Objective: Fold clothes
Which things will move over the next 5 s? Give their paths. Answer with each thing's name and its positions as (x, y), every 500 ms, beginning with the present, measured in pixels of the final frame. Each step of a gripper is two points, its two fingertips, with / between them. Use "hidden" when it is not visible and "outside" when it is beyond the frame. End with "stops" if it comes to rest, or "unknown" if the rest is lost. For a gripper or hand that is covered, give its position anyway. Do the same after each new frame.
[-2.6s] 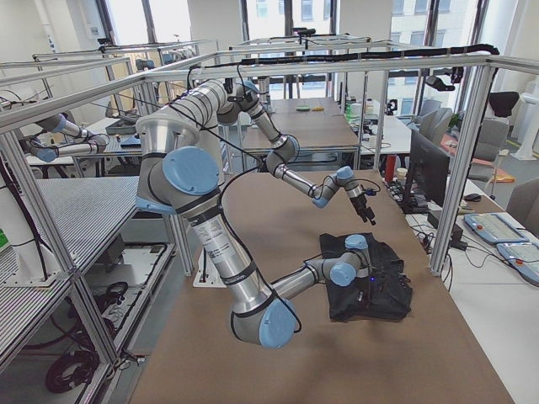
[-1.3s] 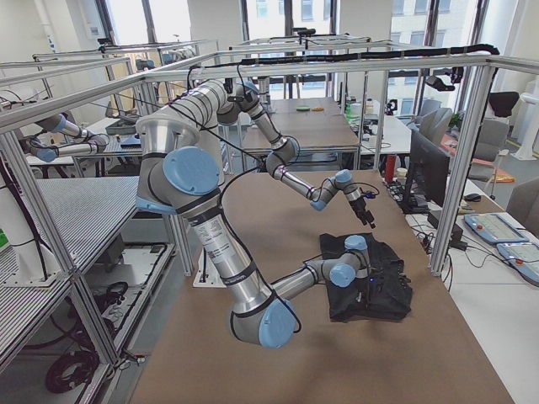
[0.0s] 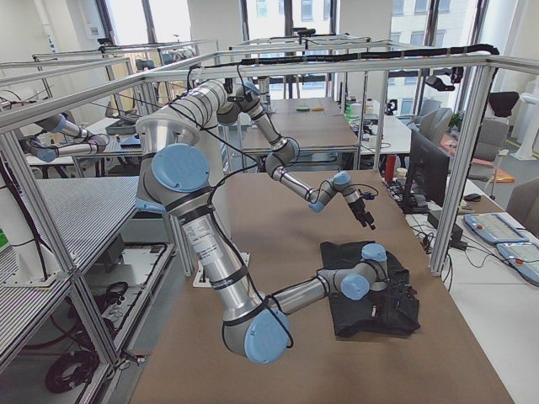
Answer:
black garment: (370, 290) (370, 292) (371, 294) (371, 295) (369, 295) (358, 294) (347, 293) (332, 292) (308, 290) (300, 290) (300, 290)
left gripper: (378, 325)/(381, 323) (362, 333)/(368, 331) (346, 341)/(355, 339) (337, 346)/(345, 344) (329, 345)/(334, 342) (313, 329)/(317, 327) (296, 314)/(300, 312) (276, 302)/(278, 300) (246, 298)/(249, 295) (241, 294)/(246, 290) (248, 291)/(257, 285)
right gripper: (365, 226)/(374, 229) (364, 229)/(373, 231) (363, 231)/(372, 233) (363, 231)/(372, 234) (363, 231)/(372, 233) (362, 232)/(371, 235) (361, 233)/(370, 236) (361, 233)/(370, 236) (361, 232)/(370, 235) (354, 233)/(363, 235) (344, 236)/(352, 237)

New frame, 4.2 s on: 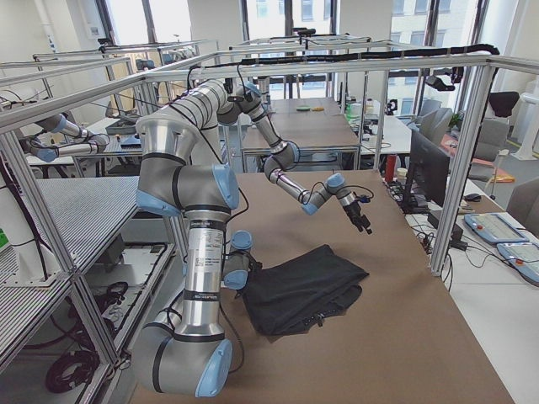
black garment: (300, 290) (300, 290) (300, 290) (300, 290) (300, 290) (307, 287) (321, 282) (330, 280) (337, 281) stops
left gripper: (236, 296)/(239, 293) (243, 293)/(250, 288) (249, 291)/(258, 285) (252, 289)/(261, 284) (253, 288)/(263, 283) (256, 283)/(264, 277) (261, 274)/(268, 266) (266, 267)/(271, 260) (271, 262)/(273, 259) (277, 272)/(279, 267) (284, 283)/(286, 277)
right gripper: (361, 231)/(371, 234) (351, 234)/(359, 236) (340, 238)/(348, 239) (330, 244)/(336, 246) (325, 247)/(329, 249) (336, 245)/(338, 246) (356, 240)/(358, 241) (373, 242)/(376, 242) (388, 248)/(390, 249) (383, 244)/(388, 246) (377, 238)/(384, 242)

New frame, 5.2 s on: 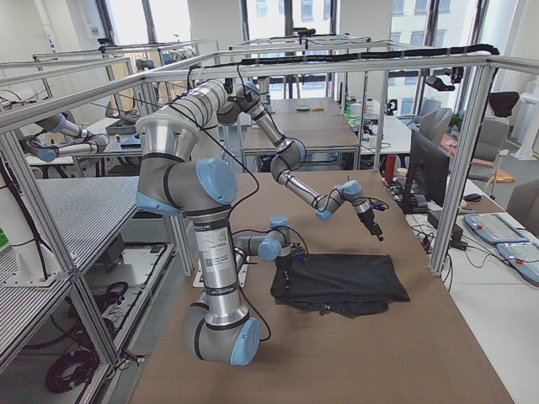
black garment: (338, 283) (338, 283) (331, 285) (319, 289) stops
left gripper: (287, 289)/(290, 281) (286, 293)/(289, 286) (286, 294)/(288, 289) (286, 294)/(287, 291) (268, 295)/(270, 292) (248, 295)/(250, 294) (250, 293)/(256, 289) (252, 290)/(263, 285) (245, 291)/(258, 288) (239, 293)/(253, 292) (240, 294)/(253, 294)

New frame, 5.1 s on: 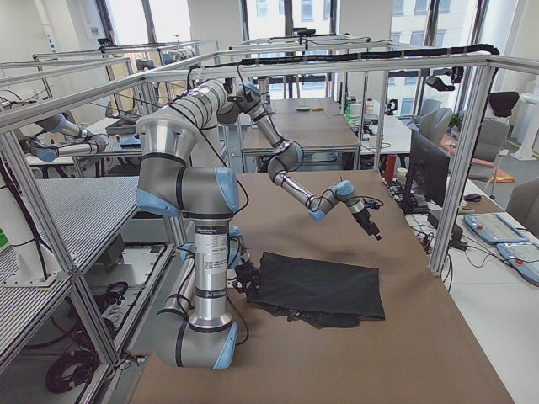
left gripper: (240, 294)/(253, 295) (243, 292)/(253, 292) (246, 289)/(252, 289) (249, 287)/(252, 286) (249, 287)/(252, 286) (249, 287)/(252, 286) (250, 287)/(252, 286) (251, 287)/(253, 286) (252, 287)/(254, 286) stops
right gripper: (371, 236)/(379, 240) (364, 236)/(373, 240) (358, 236)/(367, 239) (352, 236)/(361, 239) (321, 243)/(329, 246) (287, 250)/(293, 253) (270, 254)/(275, 257) (268, 255)/(272, 256) (266, 255)/(270, 256) (265, 251)/(268, 252) (264, 247)/(266, 248)

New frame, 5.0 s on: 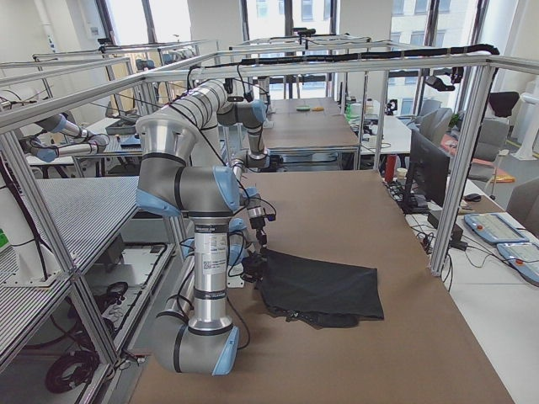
black garment: (318, 289) (315, 287) (309, 286) (315, 286) (322, 288) (331, 290) (340, 291) stops
left gripper: (255, 285)/(258, 284) (256, 280)/(258, 279) (250, 282)/(253, 281) (269, 279)/(271, 278) (291, 275)/(294, 274) (327, 289)/(330, 287) (364, 304)/(367, 301) (383, 313)/(386, 304) (356, 305)/(361, 295) (329, 298)/(336, 286) (352, 301)/(357, 290)
right gripper: (264, 247)/(266, 248) (262, 237)/(264, 238) (262, 230)/(264, 231) (284, 232)/(287, 232) (310, 235)/(313, 235) (336, 243)/(338, 244) (361, 251)/(364, 251) (365, 245)/(376, 245) (366, 240)/(378, 239) (368, 234)/(380, 233) (362, 228)/(374, 227)

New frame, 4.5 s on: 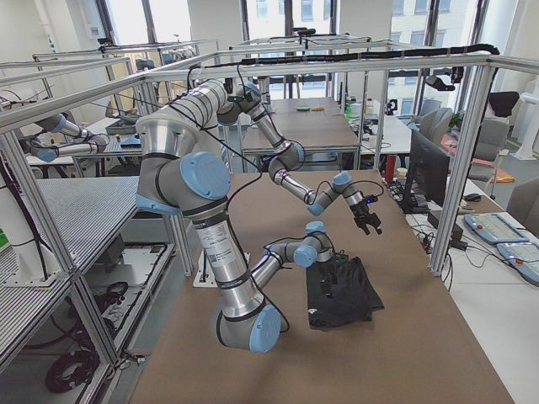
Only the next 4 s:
left gripper: (328, 297)/(335, 285) (353, 301)/(358, 290) (370, 300)/(372, 290) (368, 289)/(369, 280) (367, 278)/(366, 270) (401, 301)/(402, 292) (448, 337)/(451, 325) outside outside
right gripper: (368, 234)/(380, 233) (362, 228)/(373, 227) (358, 220)/(368, 219) (357, 207)/(365, 208) (356, 195)/(363, 198) (351, 181)/(357, 184) (343, 168)/(350, 169) (338, 156)/(344, 153) (333, 146)/(339, 139)

